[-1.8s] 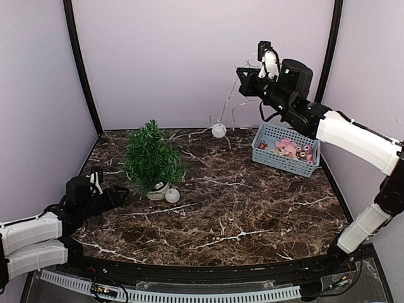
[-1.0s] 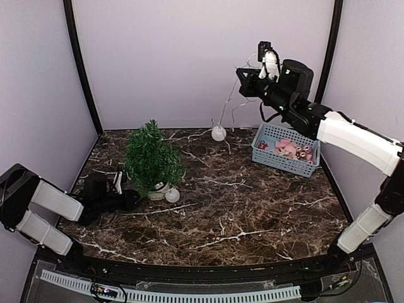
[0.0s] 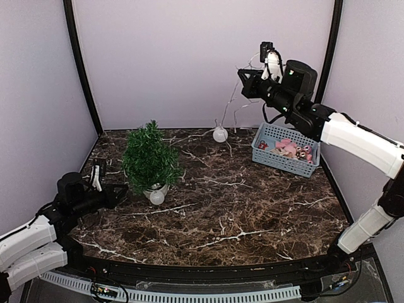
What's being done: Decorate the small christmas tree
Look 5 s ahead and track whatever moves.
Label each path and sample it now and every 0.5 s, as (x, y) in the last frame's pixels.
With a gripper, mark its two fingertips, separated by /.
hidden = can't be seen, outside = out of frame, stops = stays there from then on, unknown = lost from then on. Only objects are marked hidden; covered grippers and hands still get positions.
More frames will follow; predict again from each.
string lights with white balls: (201, 137) (200, 144) (194, 152) (181, 160) (167, 154) (171, 152) (173, 149) (175, 149) (172, 152) (170, 150) (168, 148)
robot's left gripper: (127, 187)/(127, 187) (129, 191)/(129, 191) (105, 166)/(117, 163) (131, 148)/(138, 153) (153, 159)/(161, 169) (171, 171)/(181, 183) (169, 179)/(179, 187) (169, 174)/(169, 174) (160, 171)/(160, 171) (152, 158)/(153, 158) (158, 163)/(158, 164)
robot's right gripper: (240, 72)/(240, 72) (230, 90)/(230, 90) (220, 97)/(220, 97) (166, 124)/(166, 124) (155, 100)/(155, 100) (158, 95)/(158, 95) (166, 84)/(166, 84) (173, 90)/(173, 90) (186, 94)/(186, 94) (199, 86)/(199, 86) (157, 81)/(157, 81)

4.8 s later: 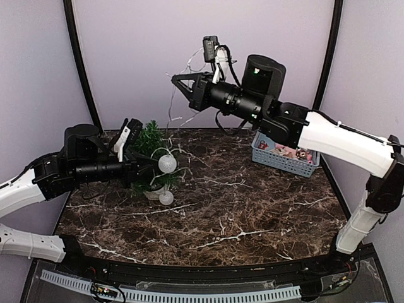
string lights with white balls: (170, 148) (161, 149) (159, 148) (158, 145) (153, 139) (150, 134) (148, 134) (145, 139) (153, 141) (158, 149) (165, 152)
robot's left gripper: (157, 163)/(157, 163) (144, 152)/(154, 161) (142, 138)/(153, 146) (154, 142)/(158, 144) (125, 118)/(126, 118) (134, 109)/(134, 109) (98, 102)/(99, 102) (100, 110)/(100, 110) (121, 110)/(121, 110) (132, 114)/(140, 117) (133, 107)/(149, 117)
robot's right gripper: (174, 79)/(174, 79) (143, 89)/(143, 89) (143, 85)/(143, 85) (149, 77)/(149, 77) (154, 71)/(154, 71) (157, 74)/(157, 74) (158, 75)/(158, 75) (153, 93)/(153, 93) (167, 93)/(167, 93) (185, 101)/(185, 101) (208, 96)/(208, 96)

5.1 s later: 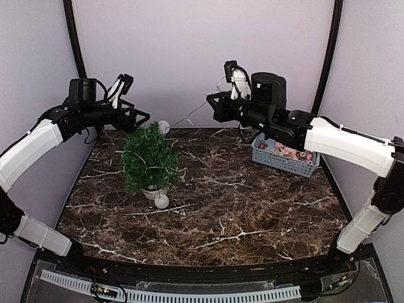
string lights with white balls: (167, 153) (169, 158) (168, 159) (168, 160) (164, 164) (155, 171) (150, 168) (150, 167) (151, 165) (153, 165) (156, 164)
robot's left gripper: (133, 107)/(149, 117) (129, 111)/(142, 117) (163, 155)/(171, 166) (186, 173)/(190, 179) (153, 158)/(154, 158) (112, 165)/(113, 165) (73, 140)/(73, 140) (80, 128)/(80, 128) (80, 120)/(81, 119) (98, 109)/(98, 109) (126, 102)/(126, 102)
robot's right gripper: (209, 98)/(209, 98) (192, 116)/(192, 116) (174, 125)/(174, 125) (172, 124)/(172, 124) (176, 128)/(185, 126) (186, 120)/(203, 118) (188, 121)/(205, 118) (186, 123)/(205, 120) (186, 123)/(205, 120) (185, 127)/(205, 123) (172, 135)/(190, 129)

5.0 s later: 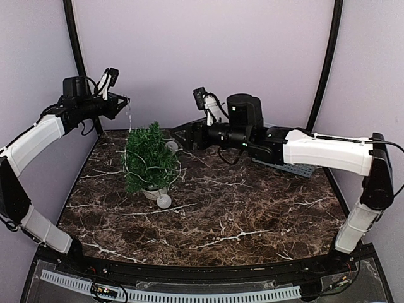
robot's left gripper: (129, 101)/(129, 101) (153, 104)/(154, 104) (143, 101)/(156, 111) (115, 91)/(136, 100) (125, 140)/(139, 148) (129, 143)/(136, 147) (124, 145)/(133, 151) (128, 154)/(131, 156) (121, 147)/(121, 147) (118, 136)/(119, 136) (119, 135)/(120, 135)
robot's right gripper: (171, 132)/(188, 126) (168, 123)/(182, 118) (172, 130)/(187, 124) (178, 119)/(194, 113) (165, 129)/(178, 118) (166, 128)/(172, 121) (161, 136)/(168, 126) (157, 138)/(159, 136) (161, 128)/(161, 128) (160, 111)/(160, 111) (161, 113)/(161, 113)

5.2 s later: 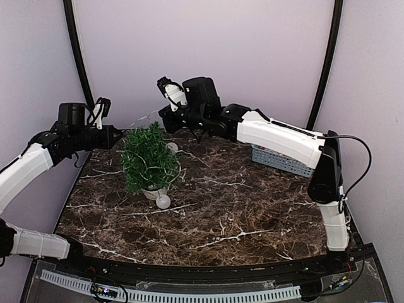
robot's left gripper: (121, 134)/(121, 134) (126, 135)/(127, 134) (129, 137)/(130, 137) (129, 138)/(131, 138) (129, 138)/(131, 138) (129, 138)/(131, 138) (118, 128)/(126, 128) (95, 130)/(113, 128) (105, 177)/(119, 171) (119, 193)/(130, 185) (128, 192)/(132, 189)
robot's right gripper: (162, 113)/(162, 113) (165, 116)/(165, 116) (168, 125)/(168, 125) (167, 123)/(167, 123) (163, 135)/(163, 135) (161, 139)/(161, 139) (161, 143)/(164, 143) (177, 128)/(192, 127) (186, 168)/(200, 163) (177, 179)/(188, 176) (170, 179)/(179, 178)

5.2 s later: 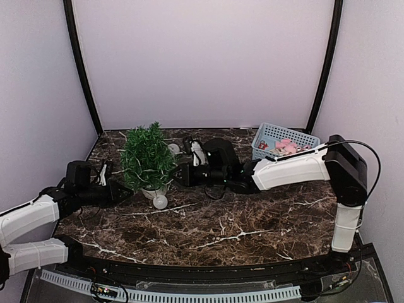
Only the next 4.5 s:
string lights with white balls: (155, 167) (163, 166) (189, 168) (203, 168) stops
small potted christmas tree: (149, 162) (156, 160) (184, 161) (198, 160) stops
robot's left gripper: (131, 194)/(133, 193) (143, 193)/(143, 193) (170, 194)/(170, 194) (183, 193)/(186, 193) (164, 188)/(177, 187) (136, 155)/(154, 151) (132, 130)/(148, 131) (133, 131)/(146, 132) (135, 132)/(148, 134) (136, 135)/(148, 137)
robot's right gripper: (170, 174)/(174, 174) (179, 170)/(180, 170) (211, 165)/(212, 165) (225, 163)/(226, 163) (221, 161)/(238, 161) (259, 149)/(280, 151) (282, 139)/(296, 141) (289, 145)/(297, 147) (292, 146)/(292, 146) (302, 120)/(302, 121)

